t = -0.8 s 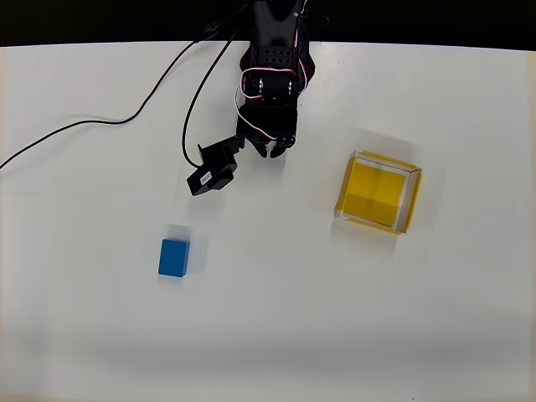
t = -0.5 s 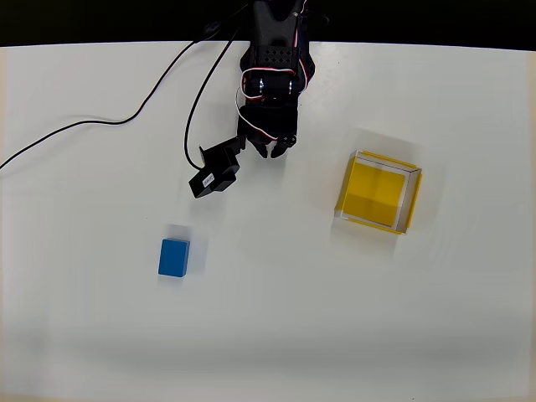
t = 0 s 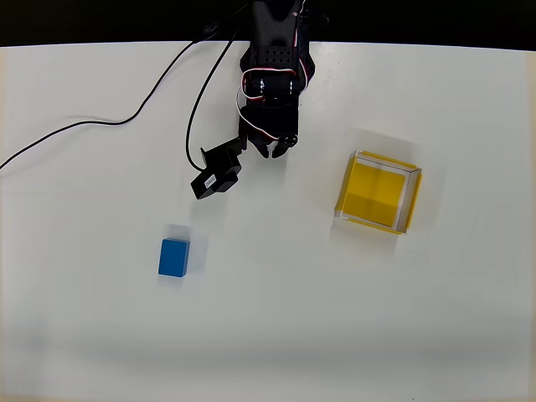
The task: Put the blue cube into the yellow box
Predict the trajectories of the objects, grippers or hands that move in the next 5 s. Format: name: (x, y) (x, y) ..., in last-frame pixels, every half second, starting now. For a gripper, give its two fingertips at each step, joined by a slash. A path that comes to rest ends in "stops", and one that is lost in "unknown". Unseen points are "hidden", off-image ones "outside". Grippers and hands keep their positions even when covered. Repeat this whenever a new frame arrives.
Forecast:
blue cube: (174, 257) (174, 257) (174, 257) (174, 257) (174, 257) (177, 257) (200, 261) (303, 274) (394, 220) (394, 191) (391, 186)
gripper: (268, 157)/(268, 157) (246, 177)/(261, 180) (167, 228)/(205, 244) (137, 244)/(175, 263) (154, 257)/(193, 275) (157, 261)/(182, 272) (180, 265)/(201, 273) (291, 287)/(317, 284) (387, 238)/(410, 226) (388, 206)/(410, 198) (373, 202)/(395, 196)

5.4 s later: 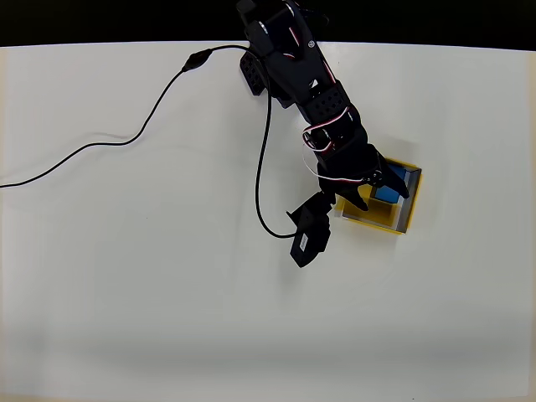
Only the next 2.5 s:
gripper: (369, 210)/(403, 202) (360, 254)/(376, 249) (270, 236)/(273, 236) (254, 198)/(254, 198) (262, 156)/(262, 156) (263, 156)/(263, 156)

